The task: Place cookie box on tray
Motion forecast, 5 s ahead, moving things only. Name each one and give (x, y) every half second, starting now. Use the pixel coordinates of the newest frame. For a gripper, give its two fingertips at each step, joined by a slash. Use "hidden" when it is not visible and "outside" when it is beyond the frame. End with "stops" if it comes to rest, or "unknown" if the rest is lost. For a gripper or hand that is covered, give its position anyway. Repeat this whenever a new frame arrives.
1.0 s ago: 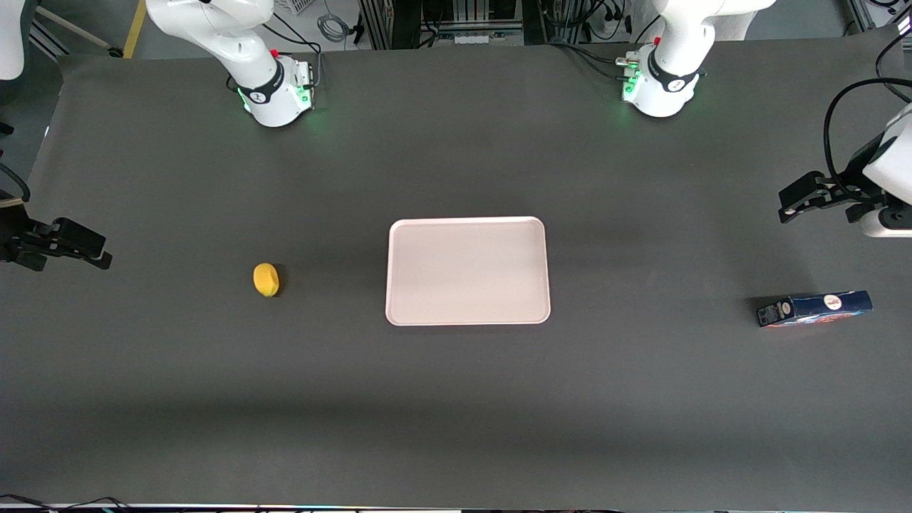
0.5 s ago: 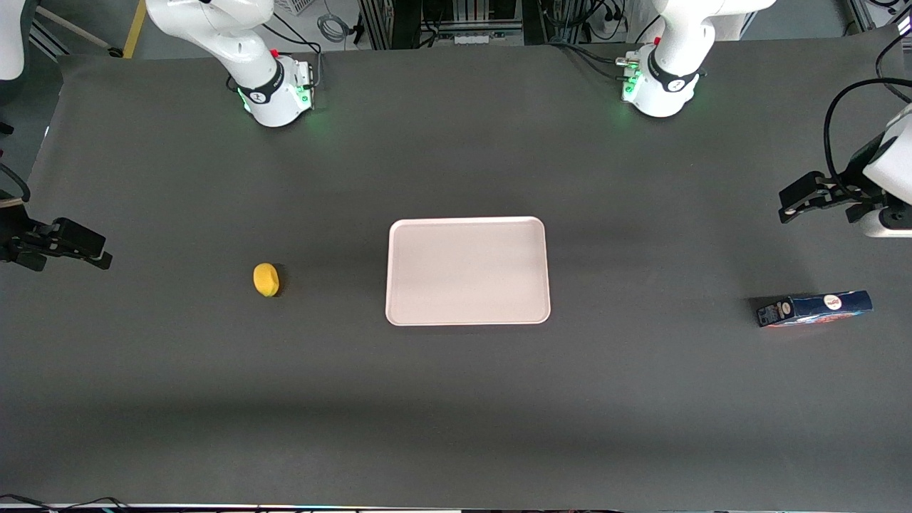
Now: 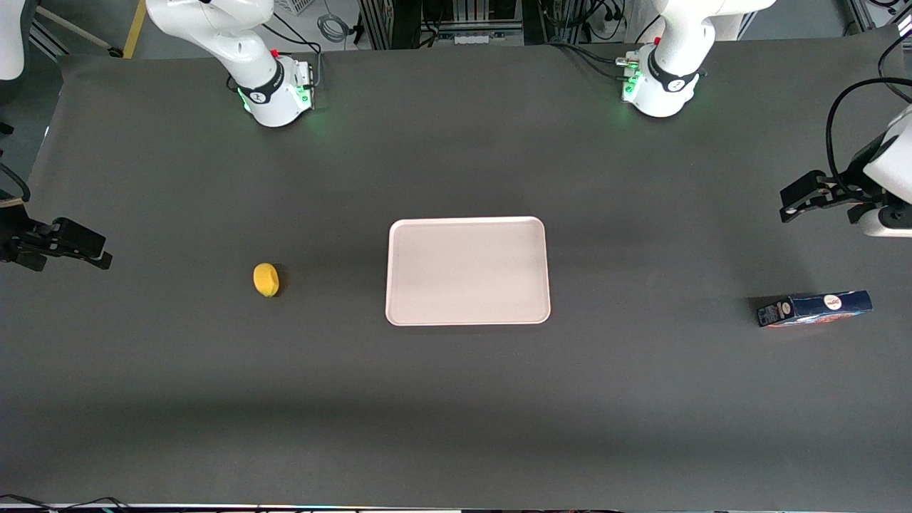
right gripper: (782, 219)/(782, 195) (811, 218)/(814, 194) (857, 232)/(872, 249) (865, 251)/(888, 296) (844, 268)/(869, 317) (828, 279)/(850, 325) (817, 285)/(838, 329) (808, 285)/(831, 325) (808, 289)/(826, 321) (809, 292)/(825, 318) (799, 296)/(815, 321)

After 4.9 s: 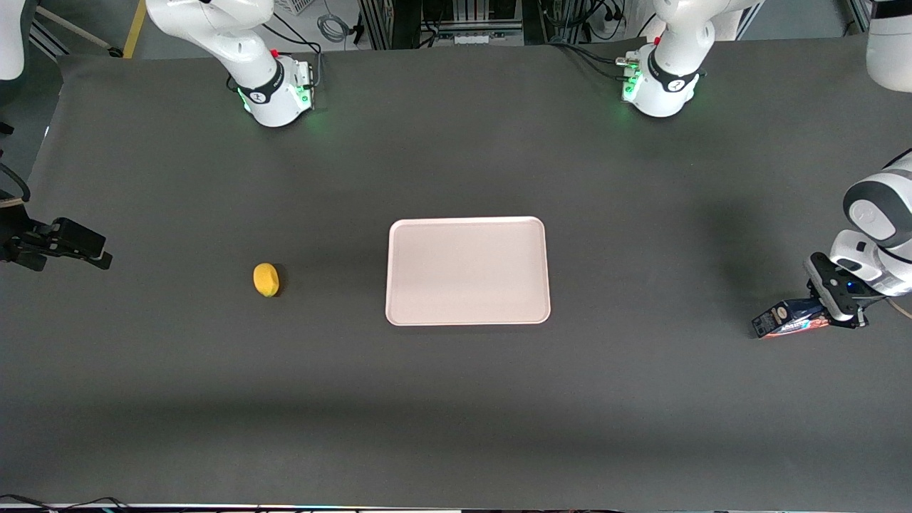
dark blue cookie box: (804, 315) (756, 314) (687, 303) (600, 277) (552, 259) (534, 256) (524, 258) stops
right gripper: (805, 296)/(821, 322) (759, 293)/(776, 317) (689, 282)/(708, 302) (594, 264)/(615, 275) (542, 259)/(563, 263) (524, 261)/(546, 263) (514, 264)/(536, 266) (510, 266)/(533, 268) (506, 268)/(537, 269) (517, 272)/(538, 267) (624, 276)/(621, 258)

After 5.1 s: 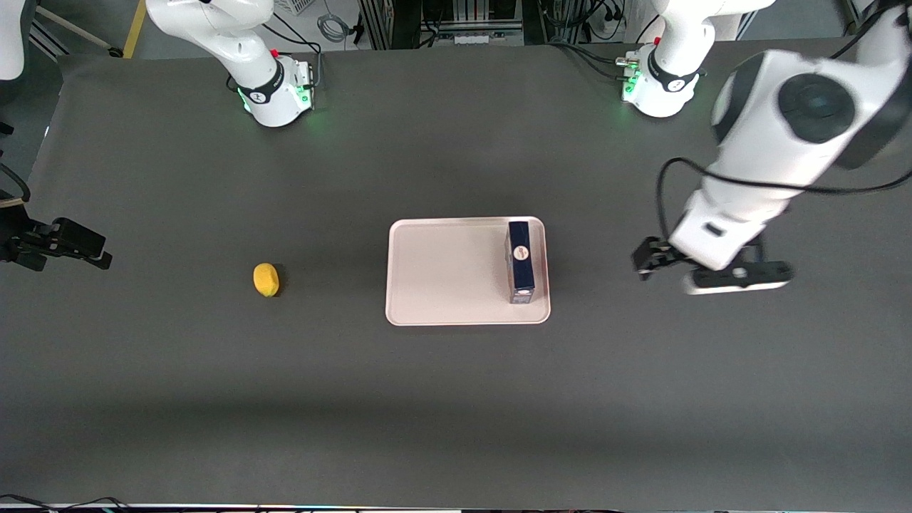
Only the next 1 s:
right gripper: (640, 276)/(634, 256) (755, 238)/(752, 215) (818, 207)/(819, 181)

